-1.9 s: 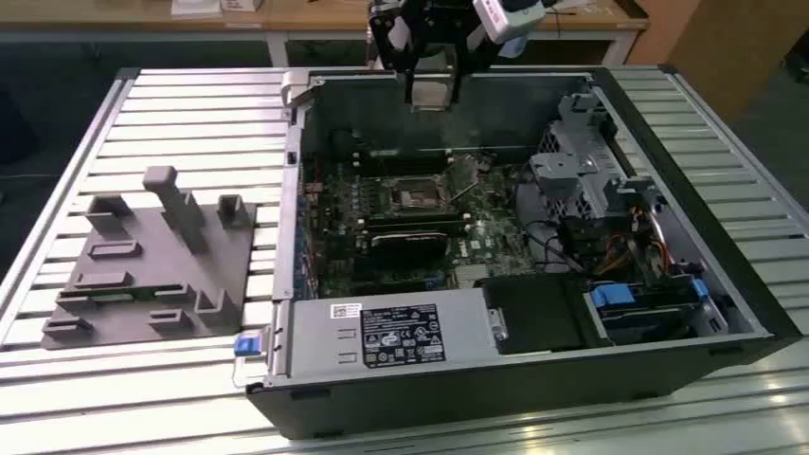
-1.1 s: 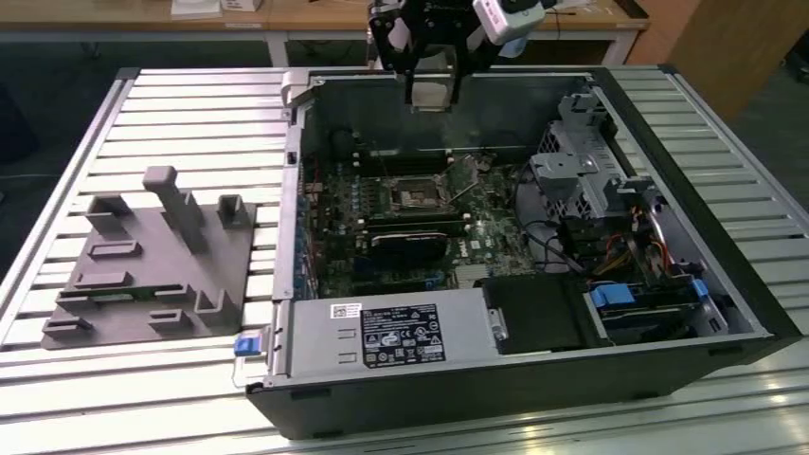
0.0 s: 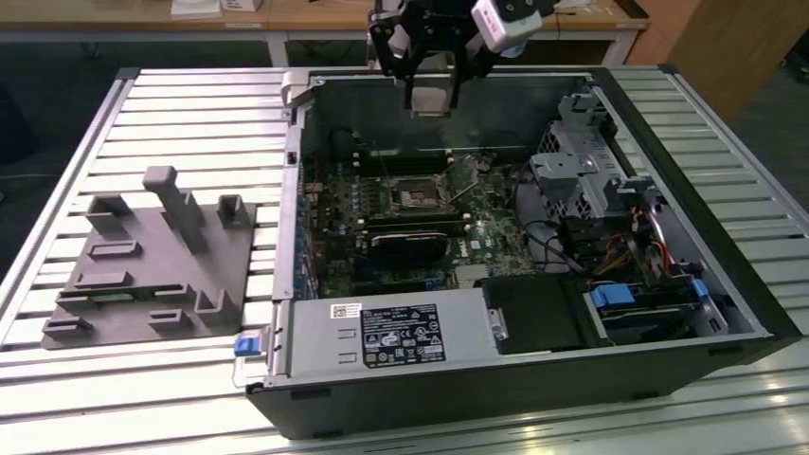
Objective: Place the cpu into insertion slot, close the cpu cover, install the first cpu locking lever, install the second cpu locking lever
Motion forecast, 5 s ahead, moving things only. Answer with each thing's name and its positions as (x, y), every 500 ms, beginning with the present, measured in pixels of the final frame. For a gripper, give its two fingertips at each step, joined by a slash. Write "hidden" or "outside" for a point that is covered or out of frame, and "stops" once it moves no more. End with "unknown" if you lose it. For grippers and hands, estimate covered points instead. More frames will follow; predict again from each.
square silver CPU: (430, 100) (430, 102) (430, 105) (429, 108) (429, 112) (429, 115) (429, 119) (428, 124) (428, 130) (427, 135) (426, 139)
gripper: (447, 117)/(411, 117) (447, 119)/(410, 119) (447, 121)/(410, 121) (446, 122)/(410, 123) (446, 124)/(410, 125) (446, 128)/(410, 129) (445, 133)/(410, 134) (444, 139)/(409, 140) (443, 144)/(409, 145) (442, 149)/(409, 150) (442, 153)/(408, 153)

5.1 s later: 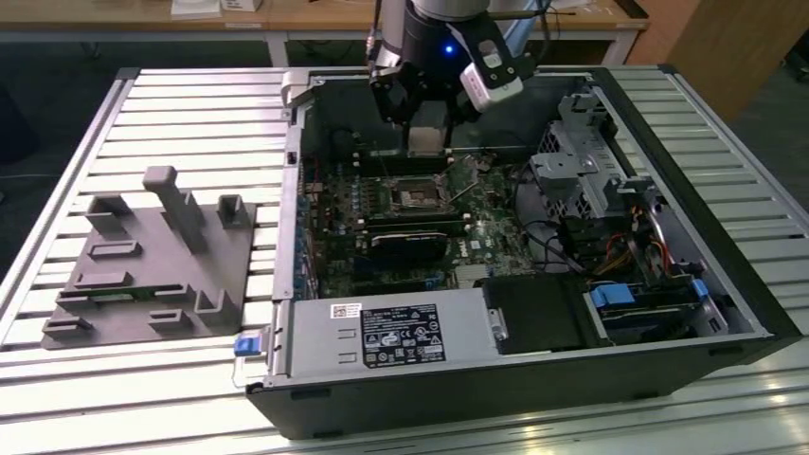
square silver CPU: (426, 140) (426, 143) (426, 147) (425, 150) (424, 154) (423, 158) (423, 163) (423, 168) (422, 174) stops
gripper: (442, 153)/(408, 154) (441, 156)/(408, 157) (441, 159)/(408, 160) (441, 162)/(408, 163) (440, 165)/(408, 166) (440, 169)/(407, 170) (439, 174)/(407, 175) (438, 179)/(407, 180) (439, 184)/(407, 185) (438, 189)/(407, 190) (438, 191)/(407, 192)

